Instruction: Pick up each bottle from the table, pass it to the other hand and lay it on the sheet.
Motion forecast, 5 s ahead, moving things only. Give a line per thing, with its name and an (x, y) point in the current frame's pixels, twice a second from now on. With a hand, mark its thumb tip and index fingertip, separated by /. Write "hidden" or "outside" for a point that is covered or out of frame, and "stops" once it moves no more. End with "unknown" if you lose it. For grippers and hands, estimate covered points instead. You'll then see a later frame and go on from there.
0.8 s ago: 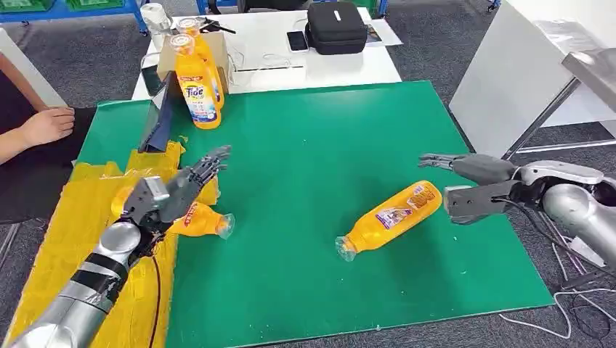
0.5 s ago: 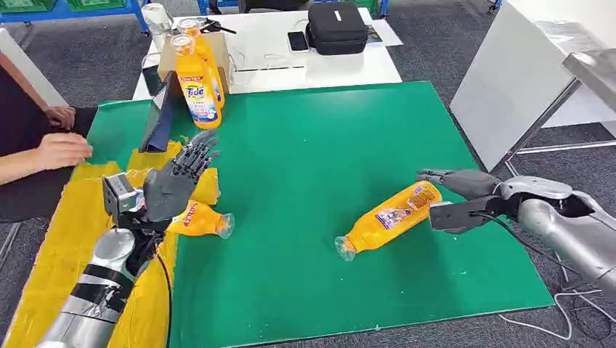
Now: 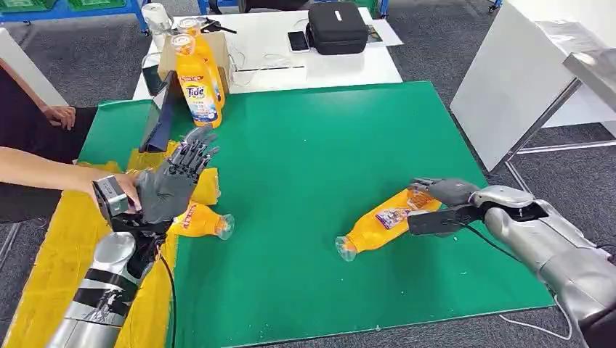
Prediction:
orange detergent bottle: (392, 219) (381, 228) (371, 230) (322, 210) (274, 190) (232, 177) (216, 193) (220, 198) (226, 199) (190, 218) (171, 218)
orange detergent bottle: (170, 213) (130, 211) (83, 213) (65, 181) (47, 148) (59, 118) (190, 100) stops
left robot hand: (144, 173)/(208, 126) (143, 173)/(209, 126) (144, 157)/(212, 113) (176, 177)/(209, 130) (207, 197)/(207, 146) (233, 215)/(209, 157) (239, 225)/(229, 146) (237, 236)/(221, 174) (235, 226)/(225, 173) (204, 238)/(209, 191) (188, 236)/(194, 192)
right robot hand: (423, 232)/(408, 186) (406, 238)/(398, 193) (396, 237)/(393, 200) (346, 233)/(348, 192) (296, 228)/(304, 184) (250, 228)/(264, 182) (219, 251)/(241, 204) (221, 256)/(244, 211) (288, 234)/(303, 166) (324, 222)/(342, 153) (328, 221)/(345, 150)
human hand on the left: (135, 177)/(142, 197) (98, 188)/(100, 215) (52, 192)/(45, 211) (41, 169)/(38, 185) (30, 145)/(30, 159) (49, 123)/(54, 133) (188, 106)/(205, 111) (140, 91)/(161, 97) (44, 165)/(59, 181) (60, 162)/(67, 180) (66, 161)/(71, 178)

